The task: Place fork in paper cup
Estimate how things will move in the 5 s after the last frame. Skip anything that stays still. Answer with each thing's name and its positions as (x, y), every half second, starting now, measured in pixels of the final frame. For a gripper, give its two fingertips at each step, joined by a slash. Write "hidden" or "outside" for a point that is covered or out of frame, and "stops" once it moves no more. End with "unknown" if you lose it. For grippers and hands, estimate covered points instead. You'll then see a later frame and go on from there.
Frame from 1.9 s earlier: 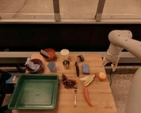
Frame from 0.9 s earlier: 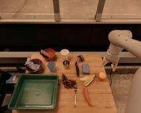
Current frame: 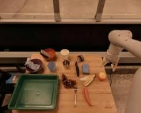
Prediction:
robot's right gripper: (102, 67)/(116, 70) (101, 66)/(114, 70) (89, 68)/(102, 70) (79, 72)/(92, 72) (80, 73)/(92, 73) (77, 83)/(89, 82) (73, 88)/(85, 87) (72, 92)/(84, 91) (72, 95)/(83, 93) stops

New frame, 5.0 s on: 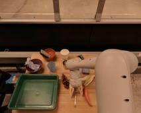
metal fork: (76, 98) (76, 98) (75, 98) (75, 98) (77, 92) (81, 82) (83, 72) (79, 65) (77, 62) (77, 62) (75, 58)
robot's right gripper: (71, 96)/(83, 94) (73, 97)/(81, 95) (76, 95)/(77, 95) (76, 95)/(77, 95) (79, 92)/(80, 92) (84, 82)/(85, 82) (84, 73)/(85, 73) (80, 66)/(81, 66) (77, 63)/(78, 63) (77, 63)/(78, 63) (77, 60)/(78, 60)

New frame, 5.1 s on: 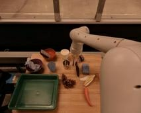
metal fork: (74, 57) (72, 50) (71, 45) (70, 44) (69, 43) (68, 44) (66, 46) (65, 47) (65, 49) (64, 49) (64, 50)
robot's right gripper: (75, 58)/(76, 58) (73, 51)/(74, 51) (73, 46)/(73, 46) (71, 45)/(72, 44) (71, 44)/(72, 44) (69, 43)/(70, 43) (68, 45)/(68, 45) (66, 48)/(67, 48) (66, 50)/(67, 50) (64, 51)/(68, 51) (60, 51)/(71, 51)

